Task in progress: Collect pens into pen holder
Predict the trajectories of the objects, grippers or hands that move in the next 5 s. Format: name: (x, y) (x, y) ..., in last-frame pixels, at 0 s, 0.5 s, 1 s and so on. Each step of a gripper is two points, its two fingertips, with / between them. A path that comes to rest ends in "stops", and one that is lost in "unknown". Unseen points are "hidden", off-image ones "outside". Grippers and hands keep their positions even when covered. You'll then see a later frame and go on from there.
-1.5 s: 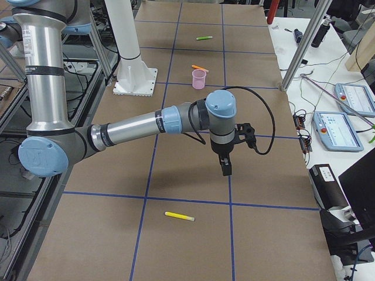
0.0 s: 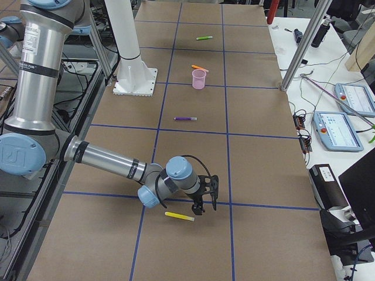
yellow pen: (179, 217) (179, 217) (179, 217) (179, 217) (180, 216) (184, 211) (189, 194) (200, 154) (211, 113) (215, 84) (209, 74)
robot's right gripper: (205, 191)/(203, 210) (196, 201)/(193, 219) (190, 206)/(187, 221) (189, 209)/(186, 223) (188, 213)/(187, 222) (189, 215)/(188, 219) (203, 195)/(203, 198) (228, 142)/(230, 145) (228, 98)/(229, 101) (219, 74)/(221, 76) (213, 64)/(214, 66)

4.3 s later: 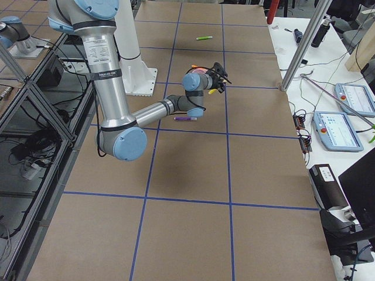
yellow pen: (217, 88) (212, 78) (206, 68) (203, 67) (202, 72) (202, 77) hidden hidden hidden hidden hidden
robot's left gripper: outside outside outside outside outside outside outside/(214, 1) (211, 8)/(211, 12) (210, 20)/(210, 25) (211, 29)/(211, 35) (210, 34)/(210, 39)
robot's right gripper: (223, 81)/(224, 83) (215, 67)/(216, 69) (209, 60)/(211, 61) (205, 61)/(207, 62) (205, 62)/(207, 64) (206, 58)/(211, 67) (217, 63)/(222, 73) (231, 74)/(233, 86) (240, 86)/(245, 99) (240, 98)/(246, 112) (240, 100)/(246, 114)

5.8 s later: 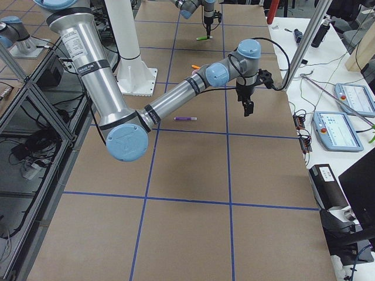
green pen: (204, 38) (204, 38) (204, 38) (204, 37) (204, 37) (207, 38) (215, 38) (221, 42) (212, 55) hidden hidden
robot's left gripper: (209, 37)/(209, 41) (208, 38)/(208, 41) (208, 39)/(208, 41) (208, 39)/(208, 41) (208, 39)/(208, 41) (209, 39)/(209, 41) (221, 40)/(221, 41) (227, 42)/(226, 42) (215, 55)/(214, 55) (207, 66)/(205, 66) (207, 68)/(203, 69)

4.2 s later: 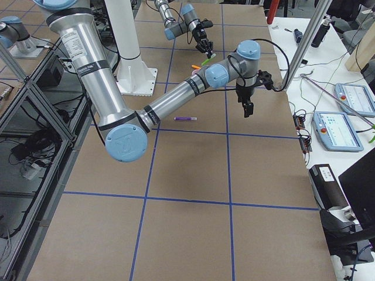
green pen: (209, 60) hidden hidden hidden hidden hidden hidden hidden (200, 78) (200, 78) hidden
purple pen: (185, 119) (185, 119) (185, 119) (185, 119) (185, 119) (185, 119) (185, 119) (185, 119) (185, 119) (188, 116) (195, 107)
robot's left gripper: (212, 60)/(210, 60) (206, 67)/(204, 68) (208, 67)/(201, 69) (214, 61)/(204, 64) (223, 41)/(216, 45) (224, 24)/(217, 28) (223, 18)/(216, 23) stops
robot's right gripper: (240, 103)/(246, 116) (240, 103)/(246, 117) (240, 103)/(246, 117) (240, 100)/(244, 114) (232, 92)/(234, 105) (214, 89)/(215, 102) (200, 102)/(200, 114) (189, 108)/(189, 119) (188, 115)/(188, 122) (188, 117)/(188, 122) (188, 117)/(188, 119)

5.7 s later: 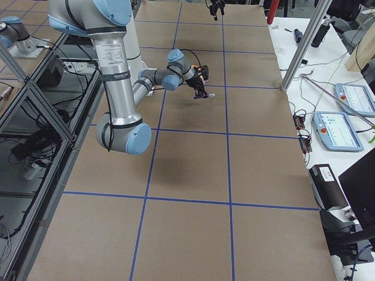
purple pen: (204, 97) (205, 85) (206, 73) (204, 72) (202, 75) (200, 78) hidden hidden hidden hidden hidden
robot's left gripper: (223, 18)/(217, 23) (223, 19)/(216, 24) (223, 20)/(217, 25) (223, 20)/(217, 25) (223, 20)/(217, 25) (220, 26)/(215, 30) (212, 43)/(208, 47) (209, 61)/(205, 66) (209, 68)/(205, 73) stops
robot's right gripper: (206, 95)/(206, 97) (211, 76)/(211, 78) (210, 70)/(210, 72) (207, 70)/(206, 72) (206, 67)/(205, 74) (209, 64)/(208, 76) (223, 74)/(221, 85) (232, 86)/(234, 98) (234, 93)/(237, 106) stops

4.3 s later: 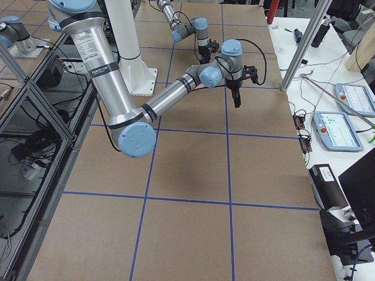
robot's left gripper: (208, 69)/(206, 73) (208, 70)/(206, 73) (207, 70)/(205, 73) (206, 71)/(204, 74) (206, 71)/(206, 72) (210, 63)/(209, 64) (209, 62)/(208, 62) (207, 69)/(205, 69) (207, 69)/(204, 69) (210, 66)/(200, 67) (217, 57)/(210, 60)
robot's right gripper: (234, 94)/(237, 107) (234, 95)/(237, 107) (234, 95)/(237, 108) (234, 95)/(237, 108) (234, 95)/(237, 108) (234, 95)/(237, 108) (234, 95)/(237, 108) (234, 95)/(237, 108) (234, 95)/(238, 108) (236, 95)/(239, 108) (240, 106)/(245, 121)

